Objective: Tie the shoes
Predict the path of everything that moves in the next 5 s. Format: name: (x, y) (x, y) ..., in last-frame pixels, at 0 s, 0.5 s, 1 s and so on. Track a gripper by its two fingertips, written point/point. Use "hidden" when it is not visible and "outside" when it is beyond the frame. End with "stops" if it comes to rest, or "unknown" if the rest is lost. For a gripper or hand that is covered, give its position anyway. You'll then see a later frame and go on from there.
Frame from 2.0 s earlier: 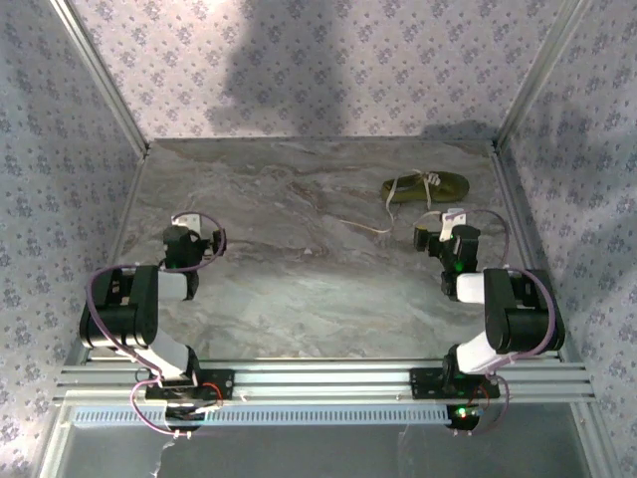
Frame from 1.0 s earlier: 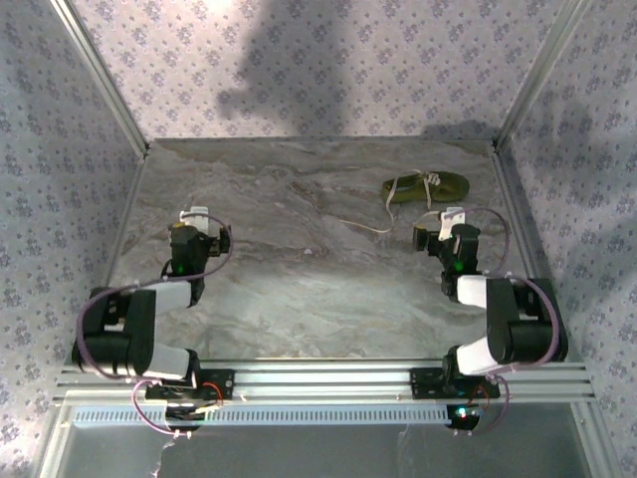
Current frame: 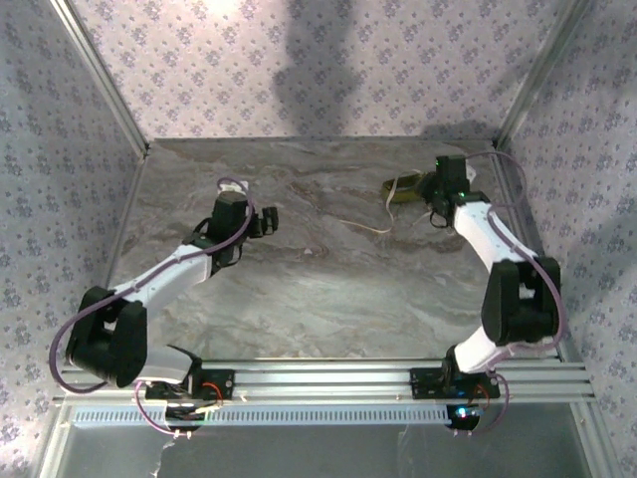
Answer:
olive green shoe: (425, 187) (425, 187) (425, 187) (426, 187) (427, 185) (428, 184) (428, 184) (424, 187) (400, 196) (346, 227) (332, 258)
beige shoelace: (407, 202) (407, 202) (407, 202) (408, 202) (410, 203) (412, 203) (411, 203) (406, 202) (379, 201) (334, 219) (325, 248)
robot's left gripper: (235, 215)/(269, 212) (248, 224)/(282, 224) (247, 226)/(281, 227) (257, 227)/(288, 230) (331, 220)/(355, 230) (366, 229)/(388, 243) (382, 236)/(399, 248) (386, 242)/(386, 242) (330, 195)/(330, 195) (264, 209)/(264, 209) (254, 225)/(254, 225)
robot's right gripper: (427, 187)/(443, 200) (410, 183)/(421, 194) (406, 186)/(418, 197) (409, 190)/(415, 195) (419, 198)/(420, 199) (422, 200)/(422, 200) (421, 199)/(421, 200) (421, 199)/(421, 199) (399, 198)/(400, 198) (349, 234)/(349, 234) (339, 264)/(348, 265)

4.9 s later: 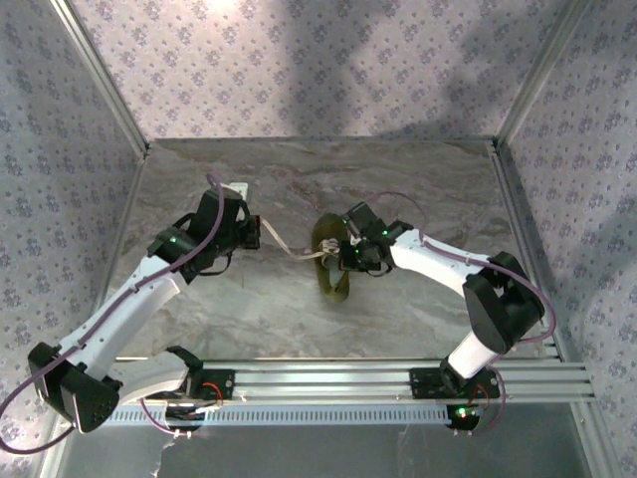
beige shoelace: (325, 248) (324, 248) (324, 248) (324, 248) (325, 248) (332, 248) (333, 247) (332, 246) (329, 245) (323, 242) (316, 238)
robot's left gripper: (254, 225)/(254, 225) (246, 219)/(246, 219) (246, 213)/(246, 213) (243, 212)/(243, 212) (245, 214)/(245, 214) (248, 212)/(248, 212) (243, 209)/(243, 209) (243, 213)/(243, 213) (263, 221)/(263, 221) (253, 228)/(253, 228) (253, 230)/(253, 230)
robot's right gripper: (344, 263)/(345, 263) (365, 242)/(380, 242) (376, 250)/(390, 256) (368, 245)/(381, 251) (377, 250)/(381, 252) (420, 228)/(420, 228) (446, 209)/(446, 209) (422, 190)/(422, 190) (428, 205)/(428, 205) (342, 183)/(342, 183) (289, 201)/(289, 201)

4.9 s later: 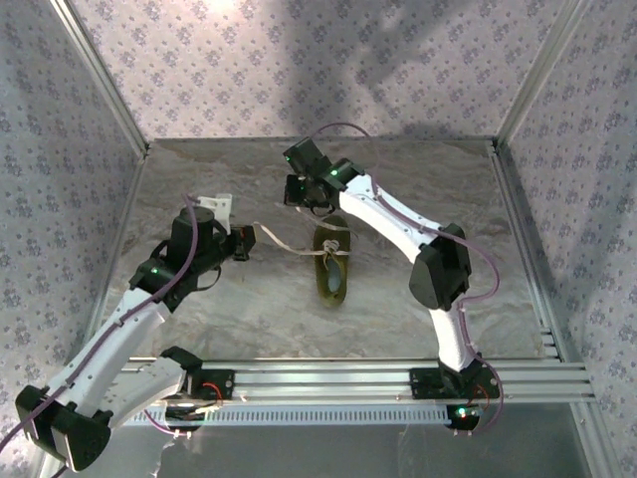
robot's left gripper: (253, 230)/(253, 230) (252, 230)/(252, 230) (260, 233)/(260, 233) (282, 211)/(282, 211) (295, 192)/(295, 192) (311, 193)/(311, 193) (306, 183)/(315, 191) (288, 215)/(297, 222) (288, 239)/(297, 246) stops
robot's right gripper: (297, 196)/(297, 196) (278, 214)/(279, 214) (316, 210)/(330, 214) (359, 220)/(373, 221) (371, 219)/(385, 221) (377, 221)/(391, 223) (382, 224)/(395, 226) (380, 225)/(393, 227) stops

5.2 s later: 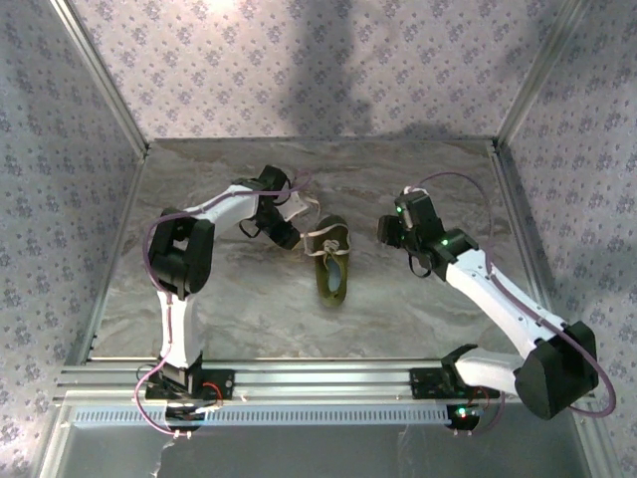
robot's left gripper: (283, 235)/(294, 244) (285, 243)/(292, 249) (289, 248)/(290, 249) (289, 243)/(289, 243) (300, 231)/(300, 231) (311, 222)/(311, 222) (315, 217)/(315, 217) (317, 207)/(317, 207) (327, 207)/(327, 207) (337, 211)/(337, 211) (343, 230)/(343, 230)
robot's right gripper: (385, 225)/(406, 227) (390, 226)/(410, 229) (391, 228)/(411, 230) (390, 230)/(409, 234) (361, 236)/(375, 241) (346, 238)/(360, 246) (343, 239)/(351, 245) (349, 234)/(350, 234) (345, 235)/(346, 236) (345, 233)/(346, 234) (350, 229)/(351, 230)

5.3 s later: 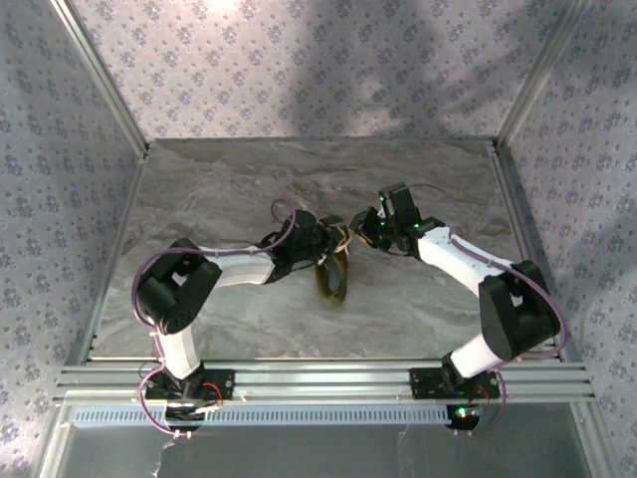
robot's left gripper: (343, 236)/(343, 236) (342, 238)/(342, 238) (342, 239)/(342, 239) (343, 238)/(343, 238) (327, 235)/(337, 221) (284, 214)/(301, 204) (298, 211)/(314, 204) (306, 215)/(321, 210) (308, 215)/(308, 215) (260, 189)/(260, 189) (236, 211)/(236, 211)
robot's right gripper: (352, 226)/(357, 231) (364, 248)/(379, 254) (345, 255)/(357, 257) (345, 256)/(348, 257) (356, 259)/(356, 259) (359, 264)/(359, 264) (360, 265)/(361, 265) (360, 265)/(361, 265) (366, 261)/(366, 261) (399, 249)/(399, 249) (422, 242)/(423, 242)

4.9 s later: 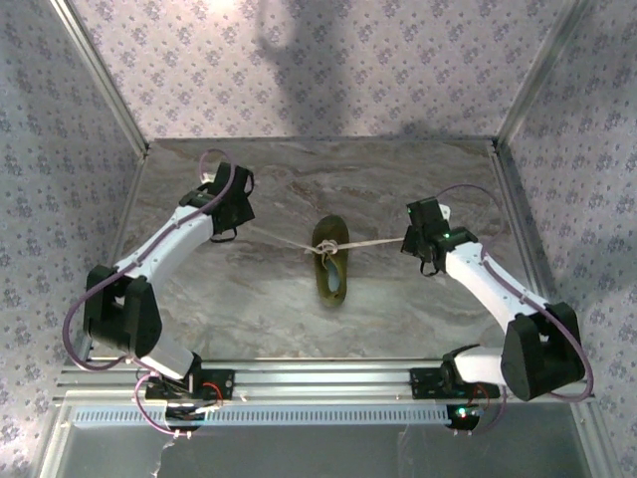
beige shoelace: (327, 243) (332, 242) (336, 240) (340, 241) (341, 239) (338, 236) (332, 235) stops
robot's left gripper: (235, 214)/(235, 214) (248, 200)/(248, 200) (240, 201)/(240, 201) (235, 220)/(235, 220) (242, 228)/(242, 228) (280, 212)/(280, 212) (260, 227)/(264, 227) (256, 227)/(281, 228) (331, 220)/(349, 237) (351, 229)/(355, 234) (336, 222)/(336, 222)
robot's right gripper: (420, 242)/(420, 243) (434, 234)/(435, 234) (464, 231)/(464, 232) (481, 249)/(481, 249) (479, 250)/(479, 250) (411, 184)/(412, 184) (393, 181)/(394, 181) (394, 179)/(394, 179) (398, 176)/(398, 176) (401, 177)/(401, 177) (429, 216)/(430, 216)

